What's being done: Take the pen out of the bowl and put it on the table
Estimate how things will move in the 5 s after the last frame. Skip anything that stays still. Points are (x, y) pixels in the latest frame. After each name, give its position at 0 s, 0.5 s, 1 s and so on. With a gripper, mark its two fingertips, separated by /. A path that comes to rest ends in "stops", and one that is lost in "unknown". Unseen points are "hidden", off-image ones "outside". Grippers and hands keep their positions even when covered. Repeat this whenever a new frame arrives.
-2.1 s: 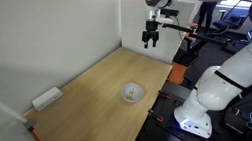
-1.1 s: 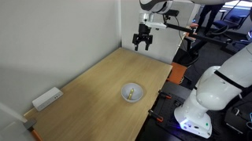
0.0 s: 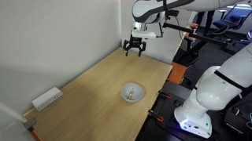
gripper: (138, 56)/(127, 56) (139, 64)/(127, 64) (137, 70)/(125, 68) (136, 77)/(125, 74) (138, 81)/(127, 78) (138, 84)/(127, 81) (136, 84)/(125, 81) (136, 87)/(126, 84) stops

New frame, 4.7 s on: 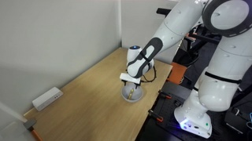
yellow pen: (131, 94) (131, 94) (131, 94) (131, 94) (131, 94) (130, 94) (130, 94) (129, 88) (127, 81) (126, 74) (120, 66)
gripper: (136, 88)/(126, 85) (135, 89)/(127, 87) (135, 91)/(128, 89) (135, 93)/(127, 91) (134, 93)/(127, 91) (131, 94)/(129, 93) (131, 93)/(130, 93) (132, 91)/(130, 90) (131, 83)/(130, 83) (126, 73)/(125, 73) (121, 66)/(120, 65)

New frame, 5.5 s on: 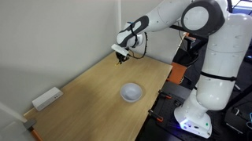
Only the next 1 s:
yellow pen: (120, 62) (117, 68) (115, 72)
gripper: (121, 64)/(120, 63) (118, 65)/(117, 65) (119, 71)/(113, 69)

